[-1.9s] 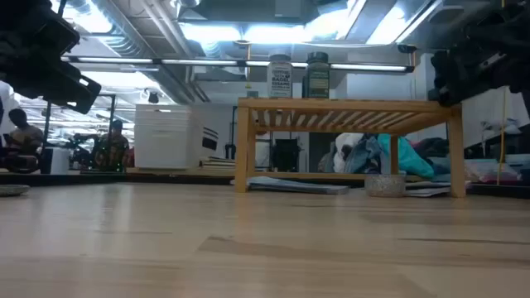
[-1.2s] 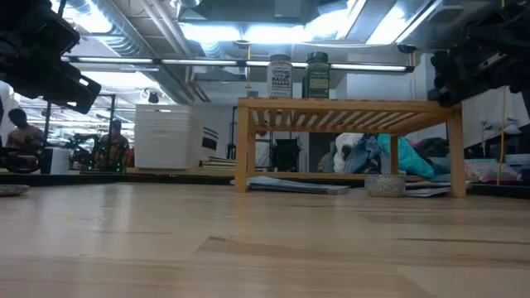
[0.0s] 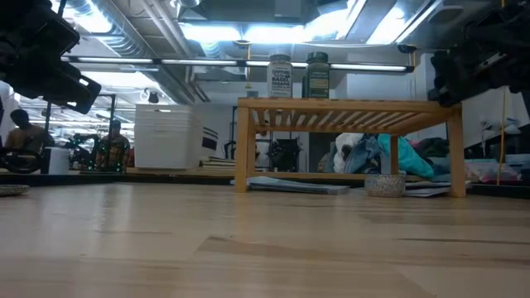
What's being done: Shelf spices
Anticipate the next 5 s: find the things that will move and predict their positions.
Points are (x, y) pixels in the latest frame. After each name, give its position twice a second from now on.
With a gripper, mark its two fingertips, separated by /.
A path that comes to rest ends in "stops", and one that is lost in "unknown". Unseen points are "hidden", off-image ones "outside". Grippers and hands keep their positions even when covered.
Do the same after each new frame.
robot's left gripper: (88, 99)/(88, 99) (88, 99)/(88, 99) (95, 94)/(95, 94) outside (128, 15)/(128, 15) (127, 39)/(127, 39) (126, 48)/(126, 48) (125, 51)/(125, 51) (125, 51)/(125, 51) (124, 55)/(124, 55) (124, 55)/(124, 55)
robot's right gripper: (466, 39)/(431, 67) (441, 23)/(418, 56) (434, 2)/(415, 34) (397, 19)/(386, 45) (331, 38)/(330, 56) (318, 41)/(320, 56) (327, 41)/(330, 55) (326, 55)/(332, 64) (312, 69)/(319, 75) stops

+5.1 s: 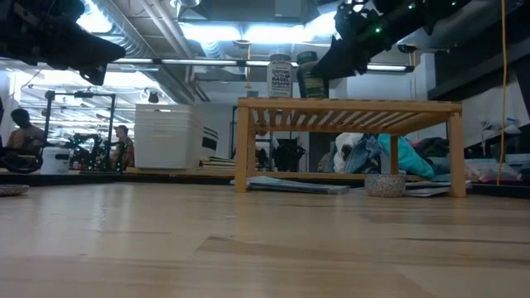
green oregano jar: (312, 76) (303, 78) (298, 80) (298, 73) (298, 63) hidden (399, 2) (411, 24) (409, 33) (379, 49) (349, 66)
white bagel seasoning jar: (280, 78) (274, 75) (238, 90) (157, 170) (128, 175) stops
robot's left gripper: (125, 55)/(125, 55) (124, 55)/(124, 55) (124, 55)/(124, 55) (124, 55)/(124, 55) (124, 55)/(124, 55) (124, 56)/(124, 56) (123, 60)/(123, 60) (123, 60)/(123, 60) (124, 58)/(124, 58) (123, 60)/(123, 60) (109, 99)/(109, 99)
robot's right gripper: (310, 75)/(317, 80) (304, 90)/(310, 94) (302, 87)/(308, 91) (302, 83)/(307, 88) (304, 34)/(308, 43) outside outside/(403, 9) (423, 31)/(416, 52) (415, 41)/(404, 65) (379, 76)/(370, 97) (359, 79)/(351, 98)

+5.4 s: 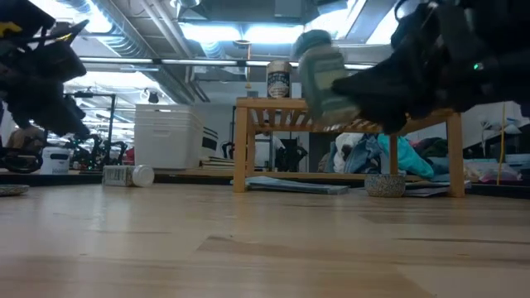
green oregano jar: (325, 79) (262, 103) (220, 137) (223, 153) (227, 154) (220, 154) (215, 155) stops
robot's right gripper: (329, 97)/(326, 112) (262, 120)/(267, 134) (221, 158)/(232, 165) (222, 171)/(239, 172) (225, 173)/(243, 173) (213, 176)/(231, 175) (212, 184)/(230, 185) (218, 174)/(242, 180) (258, 137)/(271, 153) (289, 83)/(293, 111) (296, 37)/(291, 78)

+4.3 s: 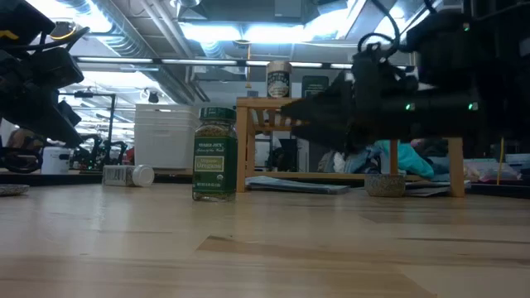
robot's left gripper: (78, 143)/(78, 143) (78, 143)/(78, 143) (78, 143)/(78, 143) (78, 143)/(78, 143) (122, 75)/(122, 75) (138, 45)/(138, 45) (139, 51)/(139, 51) (126, 87)/(126, 87) (127, 95)/(133, 91) (123, 125)/(132, 125) (122, 136)/(132, 138)
robot's right gripper: (282, 112)/(292, 132) (293, 48)/(291, 86) (296, 34)/(292, 76) stops

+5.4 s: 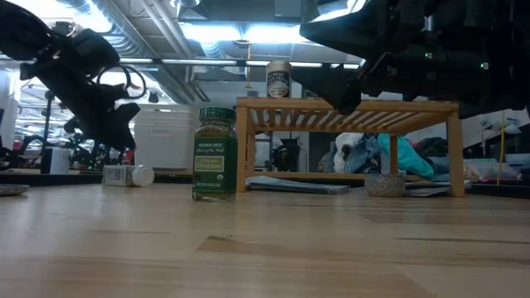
white bagel seasoning jar: (128, 175) (128, 175) (120, 173) (88, 174) (57, 174) (37, 176) stops
robot's left gripper: (123, 149)/(134, 148) (129, 166)/(139, 167) (131, 175)/(141, 173) (131, 175)/(139, 166) (103, 176)/(110, 159) (121, 152)/(123, 130) (154, 124)/(153, 104) (124, 61)/(124, 60) (29, 116)/(29, 116) outside outside
robot's right gripper: (298, 35)/(290, 77) (298, 35)/(290, 78) (297, 38)/(289, 81) (297, 41)/(289, 83) (297, 41)/(289, 82) (297, 40)/(289, 82) (298, 37)/(289, 80) (301, 9)/(277, 58) (248, 63)/(244, 97) (224, 37)/(237, 79) outside/(242, 61)

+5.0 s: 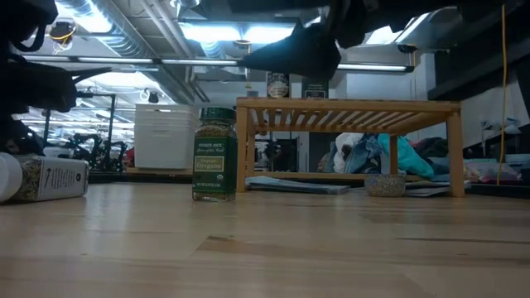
white bagel seasoning jar: (35, 178) (35, 178) (35, 178) (35, 178) (38, 178) (40, 178) (36, 178) (21, 180) (12, 181) stops
robot's left gripper: outside outside outside outside outside (47, 181)/(47, 181) (68, 167)/(68, 167) (23, 154)/(23, 154) (11, 173)/(11, 173) (47, 187)/(47, 187) (51, 175)/(51, 175)
robot's right gripper: (227, 6)/(243, 64) outside/(237, 54) outside/(233, 45) outside/(235, 42) (230, 10)/(237, 70) (227, 40)/(229, 52) (228, 43)/(229, 49) (237, 63)/(238, 64) (80, 57)/(80, 58) outside outside

